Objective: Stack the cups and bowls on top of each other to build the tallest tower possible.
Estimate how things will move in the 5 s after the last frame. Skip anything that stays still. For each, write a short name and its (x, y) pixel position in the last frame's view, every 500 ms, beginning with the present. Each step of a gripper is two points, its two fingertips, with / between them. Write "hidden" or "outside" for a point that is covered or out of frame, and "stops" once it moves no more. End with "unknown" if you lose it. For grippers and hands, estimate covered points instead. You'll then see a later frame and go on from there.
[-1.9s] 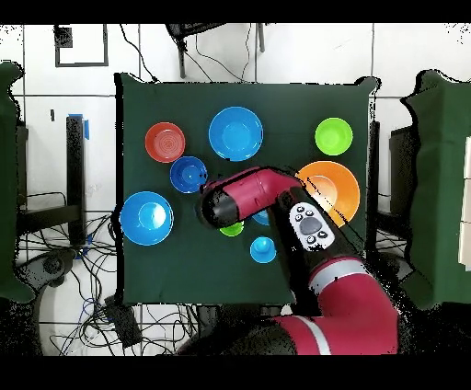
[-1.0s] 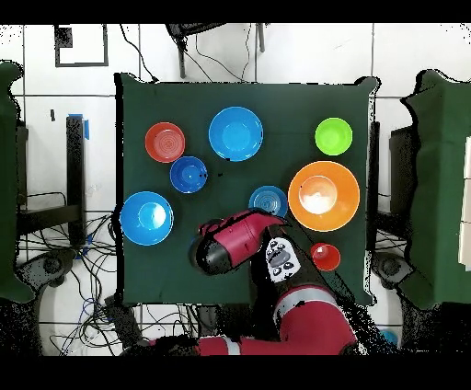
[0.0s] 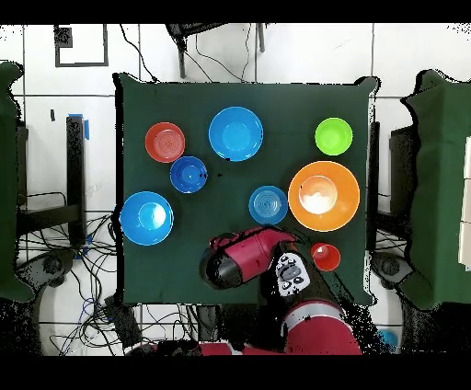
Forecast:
gripper: (229, 236)/(242, 233) (232, 235)/(246, 232) (229, 232)/(243, 230) (228, 231)/(242, 229) (229, 227)/(243, 225) (235, 223)/(235, 223) (233, 220)/(233, 220) (227, 215)/(237, 213) (235, 209)/(249, 208) (254, 207)/(269, 207) (270, 184)/(286, 183)

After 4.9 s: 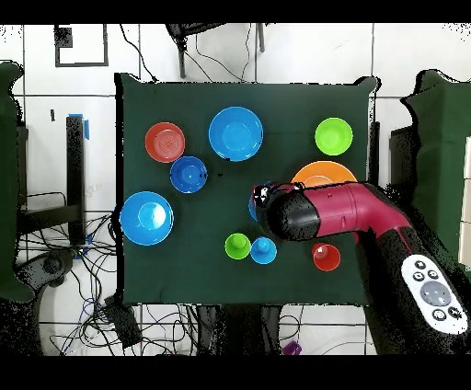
gripper: (269, 187)/(285, 185) (270, 170)/(285, 167) (265, 165)/(278, 160) (264, 165)/(278, 160) (274, 165)/(288, 160) (294, 171)/(309, 167) (294, 174)/(309, 169) (284, 178)/(299, 174) (273, 189)/(286, 183) (270, 194)/(282, 187) (273, 190)/(285, 184)

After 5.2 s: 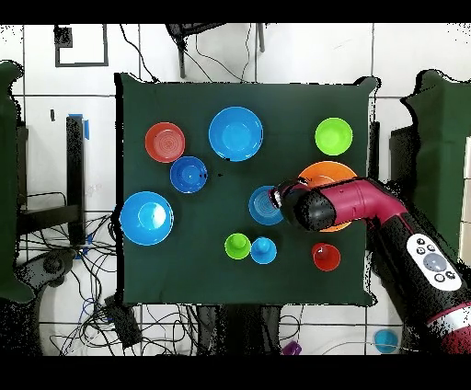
large orange bowl: (327, 196) (339, 201) (343, 203) stops
gripper: (277, 188)/(290, 183) (292, 189)/(305, 184) (300, 188)/(313, 184) (300, 188)/(313, 183) (305, 183)/(318, 178) (322, 179)/(337, 175) (321, 180)/(336, 175) (313, 184)/(327, 179) (308, 192)/(321, 187) (305, 195)/(318, 190) (302, 195)/(315, 189)

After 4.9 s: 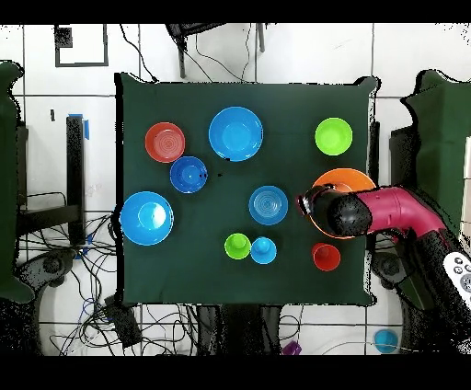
large orange bowl: (344, 203) (339, 199) (333, 193) (330, 189) (330, 189) (333, 191) (333, 191) (333, 191) (335, 191) stops
gripper: (302, 195)/(315, 190) (294, 195)/(307, 188) (291, 194)/(297, 190) (294, 193)/(294, 193) (294, 193)/(294, 193) (288, 196)/(300, 190) (288, 196)/(300, 190) (290, 196)/(303, 190) (301, 199)/(313, 193) stops

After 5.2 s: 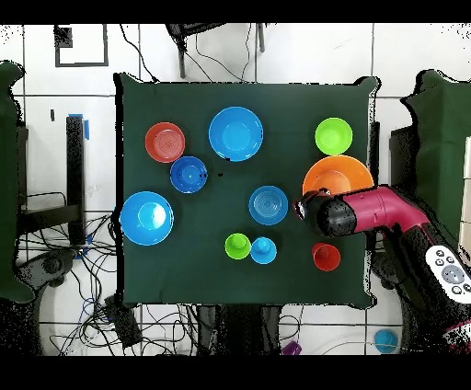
large orange bowl: (338, 190) (337, 191) (338, 189) (338, 189) (335, 188) (317, 189) (275, 188) (231, 200) (212, 212) (215, 218) (222, 230)
gripper: (302, 202)/(314, 195) (300, 207)/(310, 201) (306, 203)/(310, 201) (306, 203)/(310, 201) (311, 200)/(311, 200) (287, 206)/(287, 206) (249, 206)/(249, 206) (201, 216)/(201, 216) (179, 226)/(179, 226) (184, 222)/(184, 222) (190, 235)/(190, 235)

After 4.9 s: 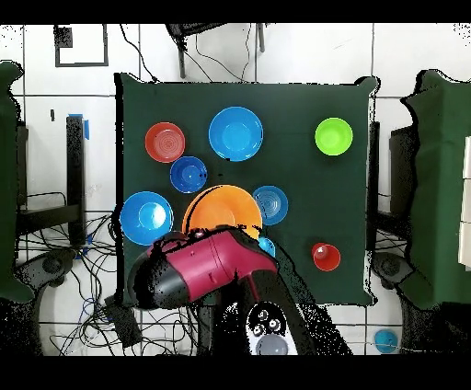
large orange bowl: (222, 226) (221, 245) (224, 255) (228, 224) (227, 202) (226, 187) (226, 181) (232, 174) (238, 169) (234, 161) (230, 154)
large blue bowl: (235, 134) (235, 134) (235, 134) (235, 134) (235, 134) (236, 133) (237, 129) (238, 123) stops
gripper: (190, 232)/(190, 232) (189, 251)/(189, 251) (193, 258)/(193, 258) (196, 230)/(196, 230) (197, 197)/(197, 197) (193, 183)/(193, 183) (194, 173)/(194, 173) (200, 169)/(200, 169) (207, 167)/(207, 167) (198, 158)/(198, 158) (192, 149)/(192, 149)

